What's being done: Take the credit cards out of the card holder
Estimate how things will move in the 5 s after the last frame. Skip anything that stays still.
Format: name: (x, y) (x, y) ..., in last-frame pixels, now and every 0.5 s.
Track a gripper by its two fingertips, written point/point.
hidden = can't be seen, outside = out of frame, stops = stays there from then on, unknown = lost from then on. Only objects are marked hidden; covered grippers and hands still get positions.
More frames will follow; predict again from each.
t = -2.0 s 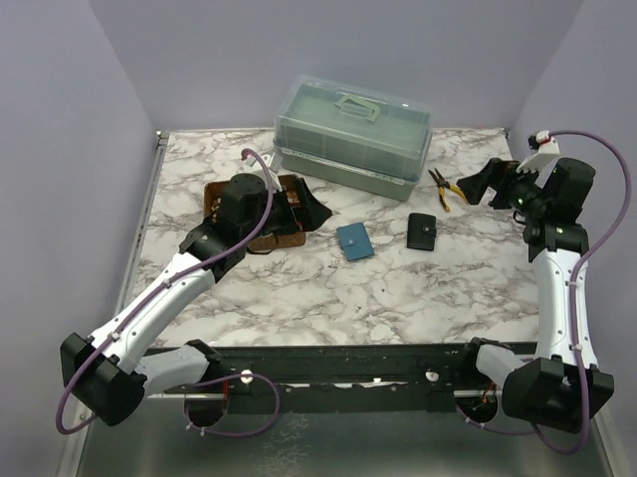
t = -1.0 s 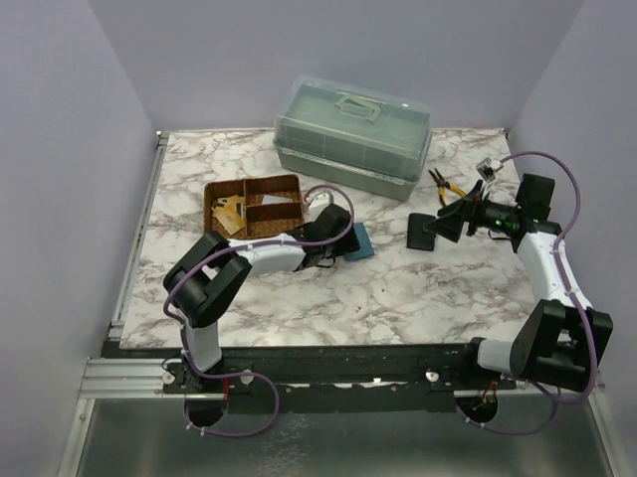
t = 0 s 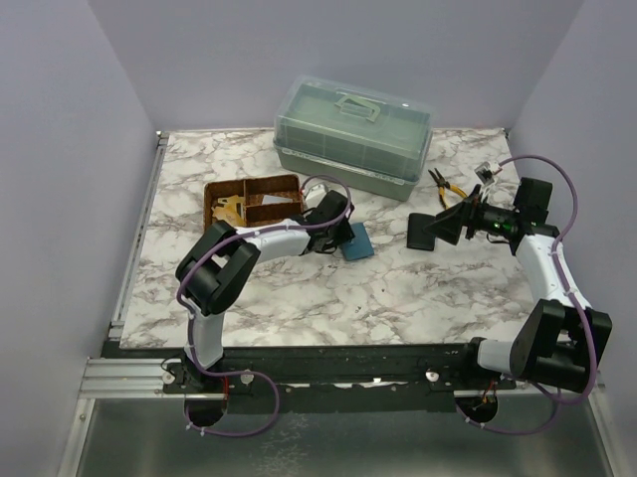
blue card holder: (355, 241) (356, 241) (360, 242) (358, 242) (370, 234) (388, 242) (394, 240) (397, 243) (398, 239) stops
robot's left gripper: (336, 240)/(349, 234) (339, 230)/(342, 228) (346, 235)/(347, 234) (348, 232)/(348, 232) (361, 222)/(361, 222) (379, 230)/(379, 230) (384, 228)/(384, 228) (385, 231)/(385, 231) (365, 229)/(378, 228) (385, 233)/(404, 240) (383, 230)/(397, 235)
robot's right gripper: (425, 227)/(437, 216) (425, 228)/(435, 216) (424, 229)/(433, 219) (406, 240)/(411, 233) (393, 249)/(397, 247) (392, 251)/(392, 247) (397, 252)/(393, 243) (400, 246)/(399, 242) (400, 235)/(400, 235) stops

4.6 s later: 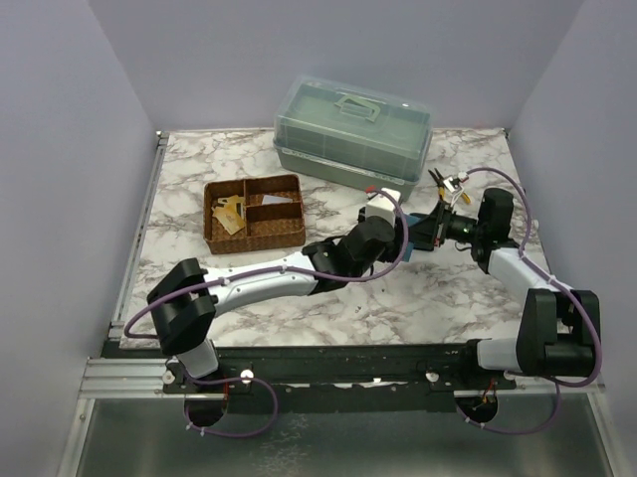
robot's left gripper: (384, 233)/(401, 238) (383, 231)/(397, 235) (381, 231)/(395, 236) (390, 232)/(390, 232) (353, 218)/(354, 218) (364, 227)/(385, 239) (381, 226)/(398, 238) (387, 226)/(398, 233) (384, 227)/(396, 235) (390, 231)/(390, 231) (388, 228)/(388, 228)

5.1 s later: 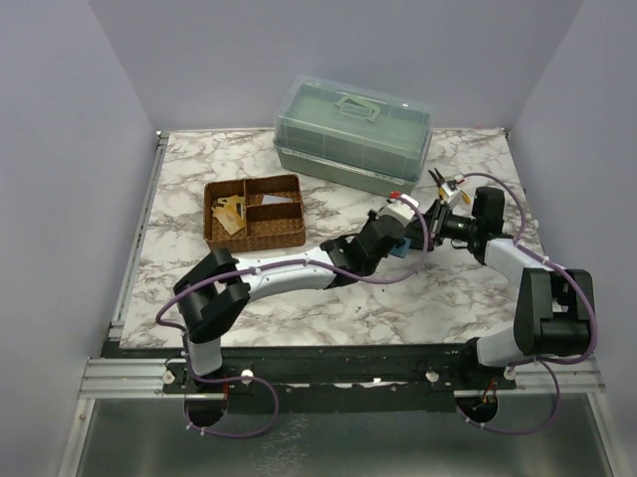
blue card holder: (395, 234) (396, 235) (396, 240) (396, 240) (396, 241) (396, 241) (396, 241) (395, 242) (392, 245) (387, 245) (383, 245)
robot's left gripper: (380, 226)/(380, 226) (330, 213)/(340, 215) (353, 226)/(376, 228) (367, 240)/(388, 241) (363, 237)/(383, 236) (357, 233)/(372, 231) (370, 238)/(375, 237) (380, 236)/(380, 236) (374, 236)/(374, 236) (371, 234)/(371, 234) (369, 236)/(369, 236)

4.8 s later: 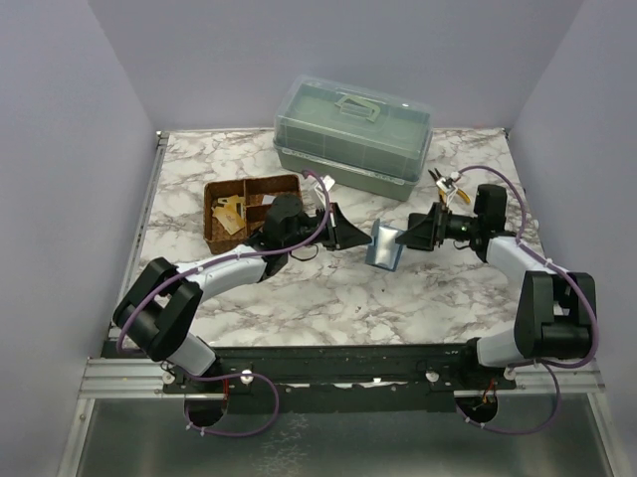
blue card holder: (385, 245) (380, 244) (381, 228) (387, 240) (383, 247) stops
robot's left gripper: (370, 238)/(370, 238) (368, 235)/(368, 235) (347, 244)/(354, 243) (322, 239)/(342, 243) (336, 260)/(354, 277) (331, 256)/(351, 264) (358, 260)/(375, 268) (361, 255)/(382, 264) (361, 248)/(383, 257) (378, 253)/(396, 264) (388, 245)/(405, 254)
robot's right gripper: (397, 239)/(400, 236) (398, 238)/(398, 238) (403, 224)/(403, 224) (407, 240)/(407, 239) (407, 250)/(407, 249) stops

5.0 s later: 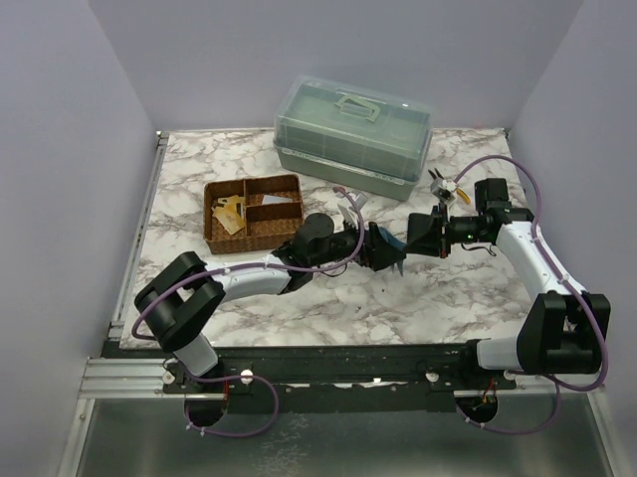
blue card holder: (383, 246) (382, 247) (382, 251) (380, 253) (377, 257) stops
robot's left gripper: (388, 245)/(405, 254) (382, 242)/(400, 246) (362, 243)/(384, 248) (335, 228)/(359, 245) (335, 242)/(355, 261) (338, 247)/(356, 266) (340, 252)/(355, 265) (352, 256)/(362, 266) (352, 251)/(368, 267) (356, 250)/(366, 260) (354, 246)/(367, 264)
robot's right gripper: (403, 247)/(403, 247) (402, 248)/(402, 248) (401, 249)/(401, 249) (401, 254)/(401, 253) (399, 260)/(398, 259) (398, 259)/(398, 259) (398, 259)/(398, 259) (398, 259)/(398, 259) stops

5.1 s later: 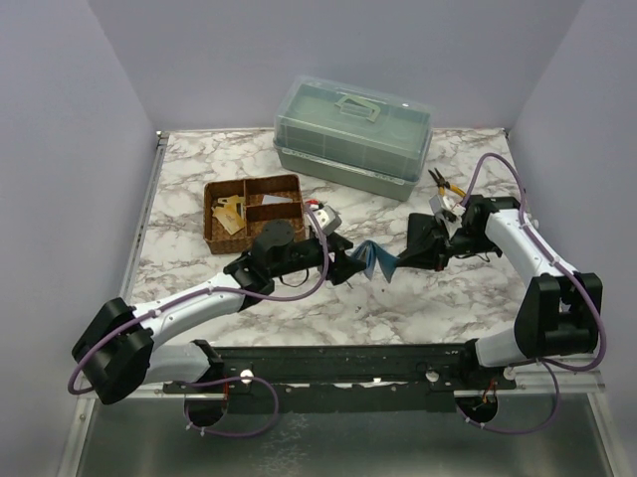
blue card holder: (374, 259) (379, 257) (377, 257) (380, 257) (385, 256) (390, 255) (384, 257) (379, 258) (379, 259) (372, 262) (370, 262)
robot's left gripper: (354, 246)/(366, 265) (359, 255)/(363, 261) (357, 251)/(368, 264) (365, 254)/(372, 261) (364, 249)/(373, 259) (366, 248)/(373, 251) (372, 252)/(380, 256) (374, 254)/(380, 260) (373, 256)/(374, 256) (365, 260)/(366, 259) (363, 264)/(364, 263)
robot's right gripper: (394, 261)/(394, 261) (393, 260)/(393, 260) (390, 262)/(390, 262) (389, 260)/(389, 260) (390, 259)/(389, 259) (389, 259)/(389, 259) (389, 258)/(388, 258) (388, 254)/(388, 254) (387, 253)/(387, 253) (382, 266)/(382, 243) (364, 278)/(367, 246)

